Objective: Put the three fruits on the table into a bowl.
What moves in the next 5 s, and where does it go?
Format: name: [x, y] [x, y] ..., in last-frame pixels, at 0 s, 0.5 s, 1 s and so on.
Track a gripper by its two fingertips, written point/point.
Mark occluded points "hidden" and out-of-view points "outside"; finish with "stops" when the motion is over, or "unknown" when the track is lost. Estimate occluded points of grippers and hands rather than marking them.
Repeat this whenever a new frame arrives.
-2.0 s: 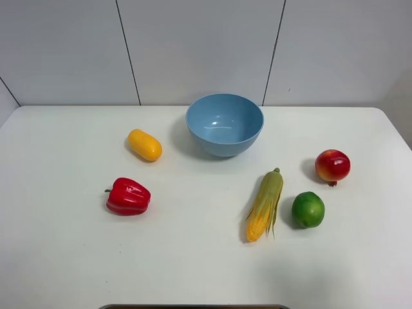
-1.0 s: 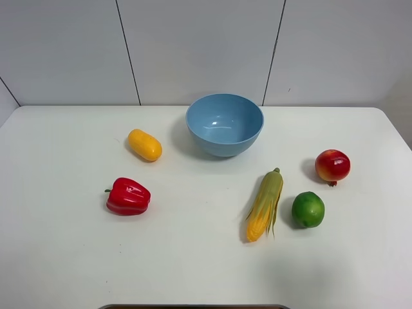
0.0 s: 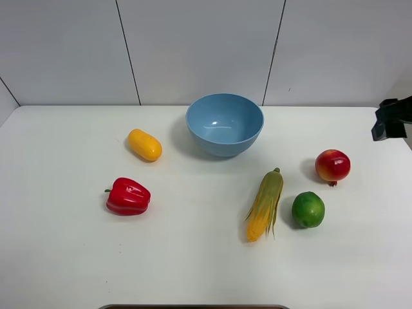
red pomegranate: [333, 166] [333, 166] [333, 166] [333, 166] [333, 166] [333, 166] [332, 165] [332, 165] [333, 158] [337, 136] [312, 108]
right gripper: [375, 140]/[411, 136] [349, 143]/[395, 140] [324, 155]/[368, 154] [314, 166]/[355, 165] [309, 175]/[348, 173] [308, 179]/[345, 176] [310, 178]/[344, 174] [310, 178]/[344, 174] [311, 170]/[345, 167] [313, 146]/[351, 144] [286, 118]/[325, 113]

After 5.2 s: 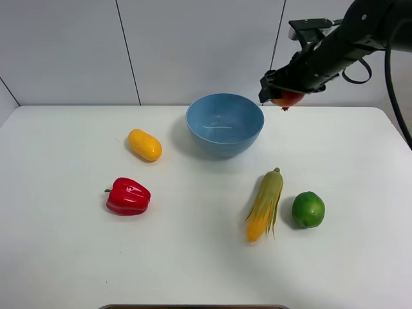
red pomegranate: [288, 92] [249, 96] [238, 113] [228, 120] [216, 127] [220, 125] [224, 124] [228, 125] stops
right gripper: [262, 102]/[301, 95] [227, 105]/[261, 98] [218, 122]/[250, 115] [216, 126]/[248, 118] [222, 123]/[254, 115] [239, 115]/[274, 105] [257, 106]/[295, 95] [261, 108]/[300, 98] [283, 166]/[331, 150] [288, 179]/[337, 169] [293, 192]/[342, 188]

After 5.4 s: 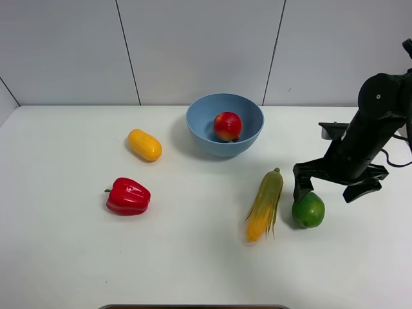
green lime: [308, 210] [308, 210] [308, 210] [309, 209] [310, 209] [310, 209] [310, 209] [314, 195] [316, 176] [306, 110] [259, 98]
right gripper: [297, 202]/[347, 203] [292, 207]/[339, 207] [288, 215]/[332, 214] [287, 220]/[327, 217] [291, 220]/[325, 216] [291, 220]/[325, 216] [291, 220]/[324, 216] [293, 205]/[328, 201] [294, 184]/[332, 181] [283, 118]/[322, 115] [239, 105]/[273, 99]

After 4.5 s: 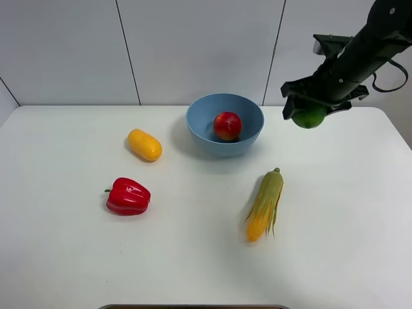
red pomegranate: [227, 126] [227, 126] [227, 127] [223, 117] [232, 113] [230, 114] stops
green lime: [308, 111] [260, 97] [229, 110] [219, 139] [226, 138] [223, 138] stops
right gripper: [285, 119]/[324, 115] [240, 105]/[274, 98] [212, 118]/[243, 111] [204, 116]/[238, 112] [209, 92]/[248, 88] [230, 51]/[275, 44] [283, 62]/[339, 47] [364, 127]/[400, 116] outside outside outside

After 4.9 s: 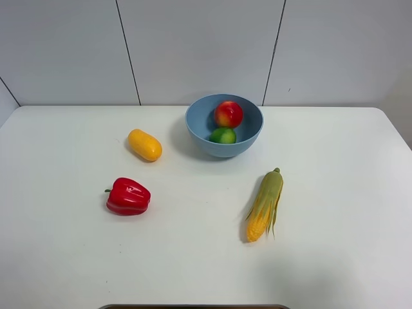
left gripper: outside outside outside outside outside outside [0, 118]/[53, 113] [60, 109]/[105, 104] [94, 120]/[134, 113] [114, 134]/[154, 126] [119, 143]/[156, 133]

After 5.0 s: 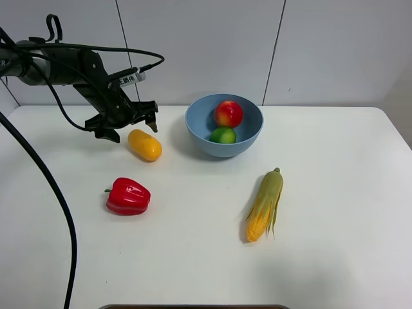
yellow mango: [145, 145] [145, 145] [145, 145] [144, 145] [144, 145] [142, 147] [141, 133] [156, 102] [194, 95] [206, 118] [205, 131]
left gripper: [118, 142]/[156, 132] [126, 150]/[162, 139] [129, 155]/[163, 144] [130, 155]/[162, 145] [131, 154]/[160, 146] [129, 155]/[158, 148] [128, 140]/[158, 134] [142, 107]/[174, 102] [180, 96]/[212, 93] [191, 109]/[223, 107] [184, 93]/[220, 95]

